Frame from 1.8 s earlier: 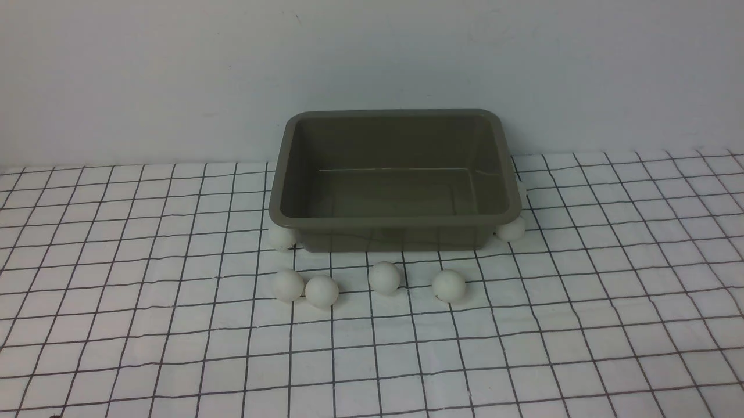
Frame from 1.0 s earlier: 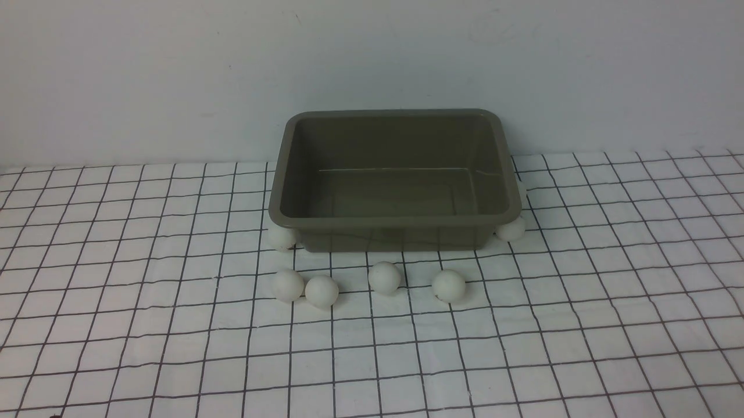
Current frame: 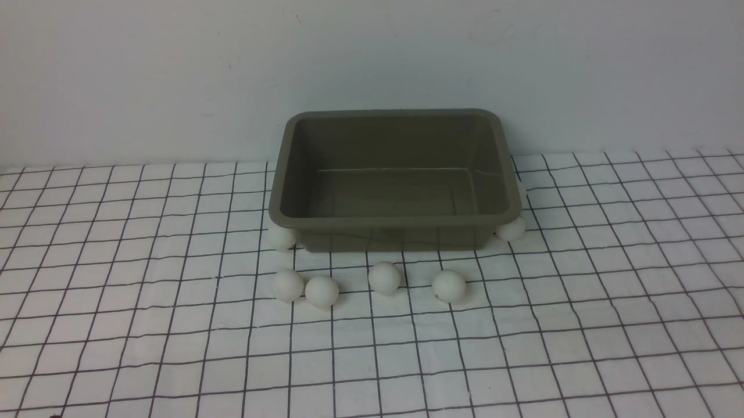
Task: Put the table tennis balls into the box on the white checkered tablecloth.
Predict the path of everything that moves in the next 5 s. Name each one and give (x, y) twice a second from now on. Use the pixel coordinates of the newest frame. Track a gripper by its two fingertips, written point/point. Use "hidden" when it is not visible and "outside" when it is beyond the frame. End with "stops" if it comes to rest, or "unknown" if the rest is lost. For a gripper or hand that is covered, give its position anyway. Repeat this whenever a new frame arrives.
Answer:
robot's left gripper: outside outside outside outside outside outside/(42, 377) outside/(37, 367) outside/(41, 343) (5, 323)/(74, 335) outside/(69, 324) outside/(65, 316)
robot's right gripper: outside outside outside outside outside outside outside outside (613, 203)/(661, 184) (557, 152)/(592, 141) (588, 167)/(607, 142)

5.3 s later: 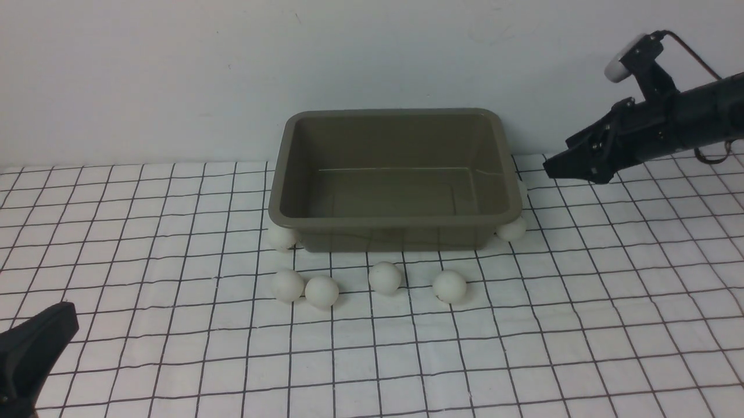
white table tennis ball: (513, 193) (513, 193) (513, 193) hidden hidden (530, 102) (462, 143) (394, 183) (346, 206) (328, 202) (326, 202)
robot's left gripper: outside/(65, 316) outside/(65, 317) outside/(69, 322) (0, 312)/(70, 325) (0, 312)/(70, 325) (0, 313)/(71, 325) (2, 315)/(72, 328) stops
robot's right gripper: (548, 168)/(566, 149) (543, 180)/(564, 160) (525, 173)/(544, 157) (505, 191)/(522, 175) (495, 199)/(507, 189) (508, 108)/(519, 102) (443, 157)/(462, 139) (587, 147)/(606, 134) (614, 99)/(641, 85) (577, 226)/(598, 207) (541, 246)/(553, 214)

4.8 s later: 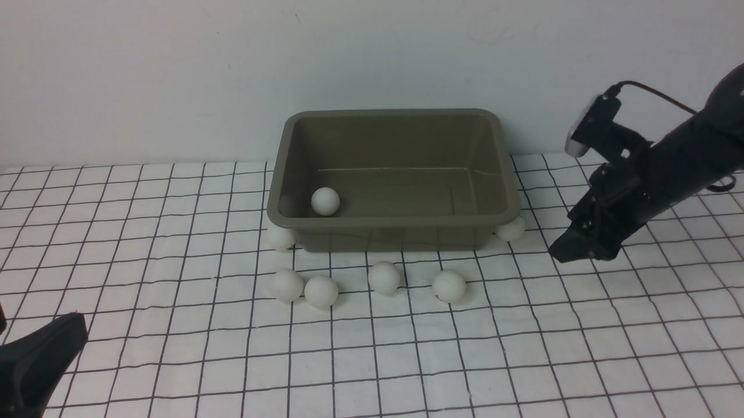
white table tennis ball: (509, 226) (509, 226) (509, 226) (509, 226) (555, 152) (460, 150) hidden hidden (407, 226) (409, 225) (413, 224)
robot's left gripper: (5, 315)/(75, 327) (12, 322)/(80, 334) (18, 332)/(86, 345) (18, 332)/(86, 345) (18, 332)/(86, 345) (18, 332)/(86, 345) (27, 345)/(93, 359) (27, 345)/(93, 359) (29, 346)/(95, 361) (36, 352)/(100, 370) (36, 352)/(101, 370)
robot's right gripper: (555, 252)/(570, 224) (525, 242)/(537, 211) (509, 241)/(522, 211) (505, 238)/(517, 215) (548, 162)/(566, 144) (457, 164)/(468, 142) (476, 155)/(498, 129) (681, 53)/(723, 28) (525, 269)/(557, 250) (448, 288)/(479, 279) (430, 281)/(459, 275)

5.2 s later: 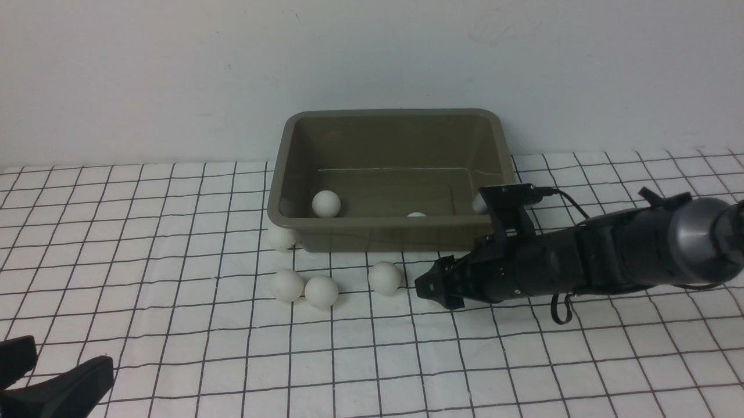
white table tennis ball: hidden (458, 260) (453, 166) (414, 164) (374, 168) (356, 170) (359, 169) (363, 169) (374, 171) stops
robot's left gripper: (36, 352)/(101, 370) (36, 352)/(101, 370) (37, 354)/(102, 372) (37, 354)/(102, 372) (61, 363)/(122, 384) (184, 293)/(226, 319) (255, 274)/(284, 286) (239, 257)/(273, 264) (313, 294)/(345, 314) (236, 282)/(272, 293) (249, 284)/(282, 292)
robot's right gripper: (420, 284)/(450, 277) (443, 271)/(466, 263) (437, 167)/(460, 154) (419, 165)/(453, 144) (592, 89)/(633, 61) outside outside outside outside outside outside

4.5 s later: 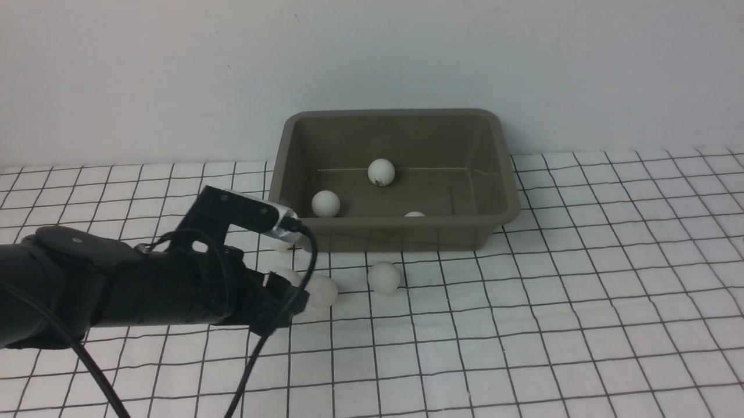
white table tennis ball: (327, 203) (327, 203) (327, 203) (327, 203) (327, 203) (327, 203) (327, 203) (324, 168) stops
white table tennis ball: (415, 224) (415, 224) (415, 224) (415, 224) (415, 224) (417, 224) (423, 224) (432, 224) (444, 224) hidden hidden
white table tennis ball: (288, 286) (288, 286) (288, 286) hidden hidden (308, 187) (332, 201) (400, 225) (411, 225) stops
robot's left gripper: (231, 282)/(268, 292) (250, 284)/(283, 292) (262, 274)/(293, 282) (271, 279)/(291, 285) (280, 211)/(301, 218) (318, 164)/(336, 178) (301, 169)/(325, 187) (291, 163)/(314, 176) (291, 256)/(318, 268) (313, 268)/(344, 281) (302, 288)/(333, 300)

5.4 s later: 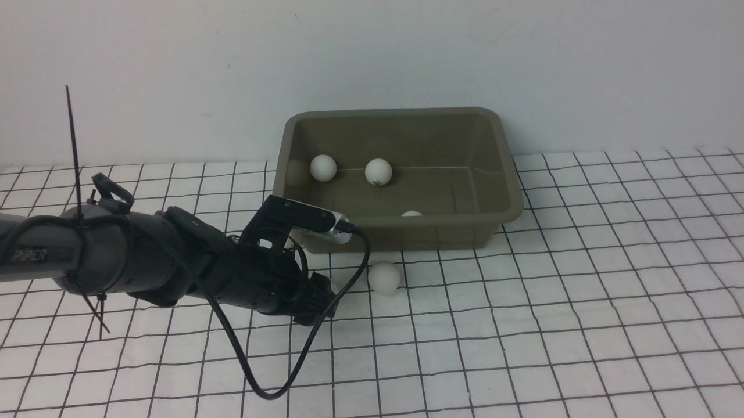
white table tennis ball: (323, 291) (327, 289) (341, 259) (344, 226) (350, 201) (359, 188) (377, 200) (385, 210) (383, 213) (381, 214) hidden
robot's left gripper: (304, 296)/(333, 307) (312, 291)/(334, 301) (341, 256)/(362, 270) (337, 169)/(358, 185) (315, 130)/(347, 146) (265, 205)/(300, 220) (368, 291)/(384, 311) (327, 284)/(353, 293) (365, 255)/(396, 267) (379, 273)/(409, 284) (381, 274)/(410, 285)

